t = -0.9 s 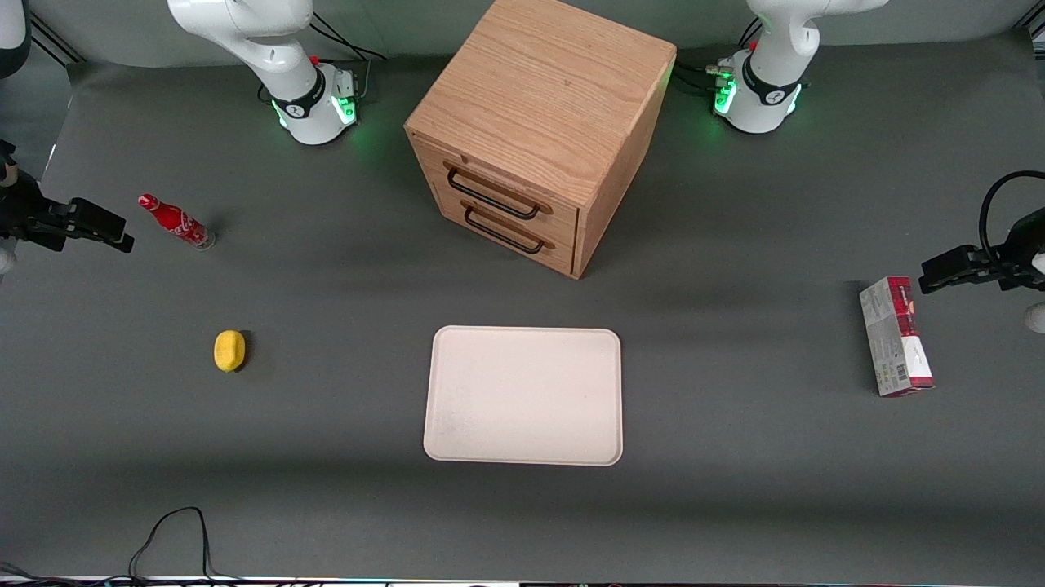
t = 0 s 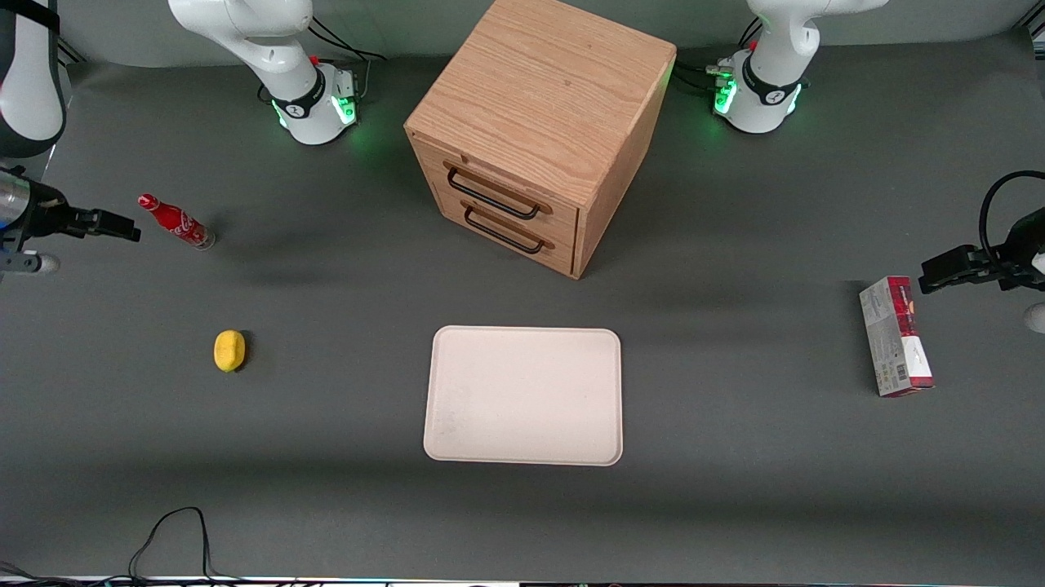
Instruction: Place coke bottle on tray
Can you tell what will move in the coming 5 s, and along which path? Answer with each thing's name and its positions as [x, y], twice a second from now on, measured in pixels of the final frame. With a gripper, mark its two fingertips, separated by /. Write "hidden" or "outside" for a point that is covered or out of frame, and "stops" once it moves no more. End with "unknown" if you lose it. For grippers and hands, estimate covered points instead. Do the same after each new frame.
red coke bottle: [180, 223] [180, 223] [180, 223] [169, 228] [151, 236] [125, 269] [166, 299] [289, 328] [397, 376] [428, 413] [438, 426]
gripper: [87, 233]/[137, 236] [113, 207]/[154, 208] [142, 210]/[181, 210] [154, 212]/[170, 212] [124, 219]/[141, 219] [90, 255]/[111, 256] [121, 286]/[145, 288] [252, 313]/[275, 314] [377, 362]/[400, 362] [404, 398]/[425, 399] [416, 414]/[435, 414]

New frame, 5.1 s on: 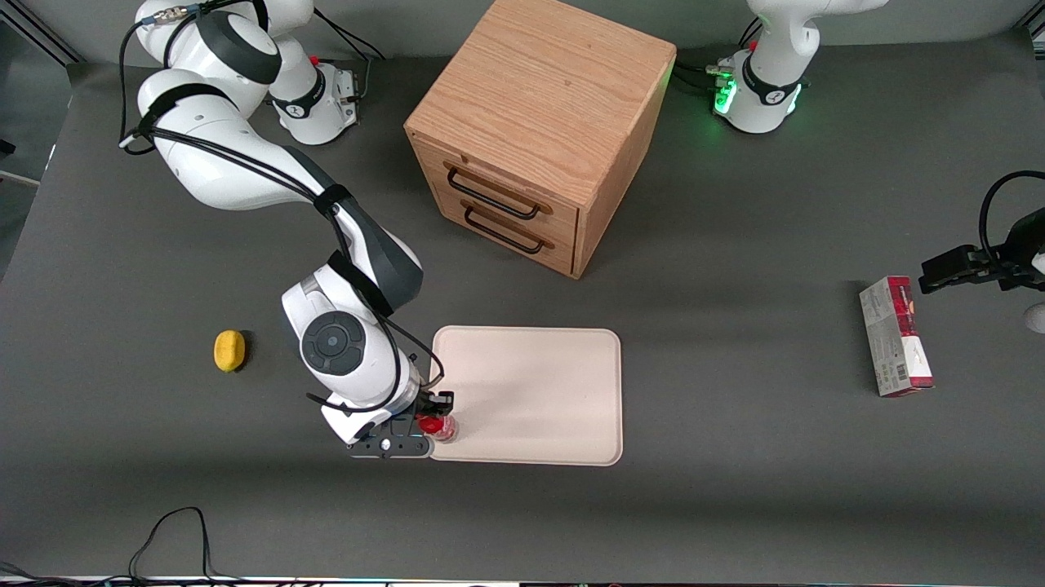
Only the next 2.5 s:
gripper: [417, 414]/[437, 414] [417, 418]/[440, 418] [395, 418]/[446, 418] [292, 369]/[351, 370] [137, 285]/[195, 290] [105, 225]/[160, 231]

